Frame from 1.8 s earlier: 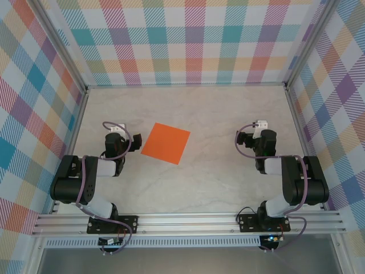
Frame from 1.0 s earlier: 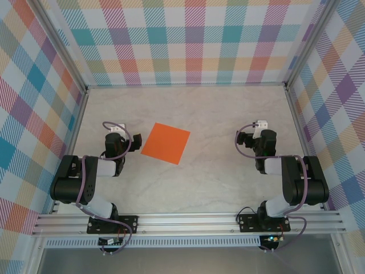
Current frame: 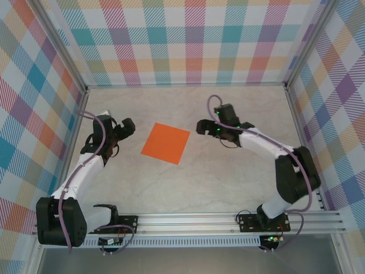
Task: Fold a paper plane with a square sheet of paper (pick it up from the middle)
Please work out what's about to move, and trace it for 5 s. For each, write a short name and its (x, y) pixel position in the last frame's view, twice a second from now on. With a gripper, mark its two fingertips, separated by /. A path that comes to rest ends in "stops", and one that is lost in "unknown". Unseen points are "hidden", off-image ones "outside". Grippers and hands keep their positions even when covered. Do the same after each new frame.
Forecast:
orange square sheet of paper: (166, 143) (166, 144) (170, 149) (182, 163) stops
robot's left gripper: (111, 132)/(129, 123) (114, 145)/(131, 135) (116, 148)/(132, 138) (117, 148)/(133, 138) (116, 151)/(132, 140) (116, 151)/(132, 140) (116, 152)/(133, 141) (116, 152)/(133, 141) (116, 153)/(133, 142) stops
robot's right gripper: (200, 128)/(217, 131) (161, 145)/(172, 144) (161, 154)/(172, 153) (182, 167)/(196, 162) (174, 159)/(193, 155) (173, 161)/(191, 157) (175, 161)/(190, 157) (174, 160)/(192, 157) (172, 163)/(191, 159) (174, 163)/(190, 160) (175, 162)/(188, 160)

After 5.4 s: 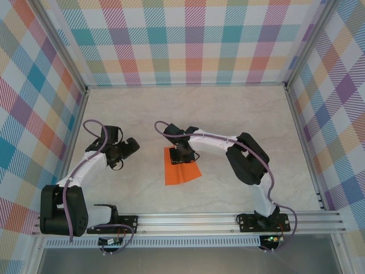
orange square sheet of paper: (181, 164) (173, 158) (180, 161) (184, 162) (185, 162) stops
robot's left gripper: (119, 159)/(135, 147) (130, 163)/(140, 153) (138, 163)/(146, 155) (148, 166)/(156, 160) (168, 167)/(173, 164) (181, 163)/(182, 163) (181, 163)/(181, 163) (181, 163)/(182, 163) (176, 156)/(180, 154) (170, 157)/(174, 154) (174, 157)/(178, 155)
robot's right gripper: (176, 163)/(181, 162) (174, 156)/(177, 157) (182, 160)/(185, 161) (186, 160)/(190, 161) (188, 159)/(192, 160) (188, 159)/(193, 160) (188, 156)/(197, 157) (189, 159)/(196, 160) stops

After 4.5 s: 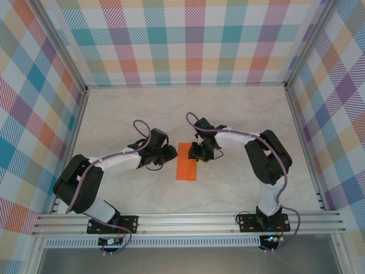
robot's left gripper: (170, 157)/(174, 154) (174, 157)/(178, 155) (178, 160)/(180, 159) (180, 160)/(182, 159) stops

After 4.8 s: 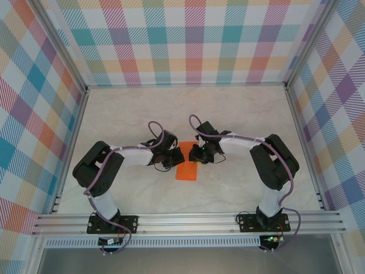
robot's right gripper: (190, 161)/(194, 162) (190, 161)/(194, 162) (191, 169)/(194, 170) (189, 169)/(192, 170) (192, 176)/(195, 177) (193, 179)/(196, 180) (191, 158)/(194, 158) (192, 155)/(194, 155) (190, 151)/(192, 151) (190, 149)/(192, 149) (193, 144)/(195, 145)

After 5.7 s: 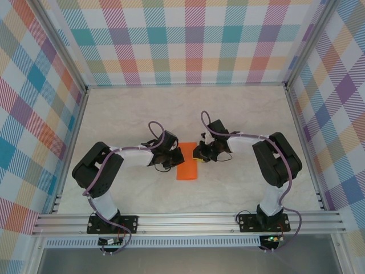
robot's left gripper: (182, 162)/(182, 162) (180, 161)/(182, 161) (187, 152)/(188, 151) (189, 151)/(190, 150) (188, 151)/(189, 151) (188, 151)/(189, 150) (189, 150)/(189, 150) (188, 149)/(189, 149) (171, 143)/(176, 140) (158, 160)/(167, 154) (161, 169)/(170, 161)
robot's right gripper: (193, 158)/(194, 159) (193, 161)/(194, 162) (188, 162)/(189, 162) (189, 163)/(190, 163) (186, 167)/(187, 168) (186, 171)/(187, 171) (191, 180)/(192, 180) (189, 173)/(191, 174) (185, 160)/(187, 160) (181, 150)/(183, 150) (182, 149)/(184, 149)

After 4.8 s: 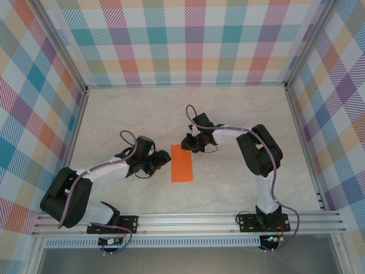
orange square sheet of paper: (181, 163) (181, 162) (181, 162) (181, 162) (181, 162) (181, 162) (181, 162) (181, 162) (181, 161) (177, 156) (167, 146)
robot's left gripper: (160, 167)/(169, 160) (162, 172)/(172, 163) (167, 174)/(176, 166) (168, 176)/(175, 169) (168, 178)/(176, 171) (171, 178)/(177, 173) (174, 173)/(180, 169) (175, 169)/(181, 166) (175, 168)/(176, 168) (173, 163)/(173, 163) (161, 148)/(161, 148)
robot's right gripper: (182, 149)/(184, 150) (182, 148)/(185, 149) (183, 147)/(185, 149) (183, 147)/(185, 149) (183, 147)/(185, 149) (183, 147)/(185, 149) (183, 147)/(185, 149) (183, 147)/(185, 149) (184, 147)/(186, 148) (190, 146)/(192, 147) (193, 140)/(195, 141)

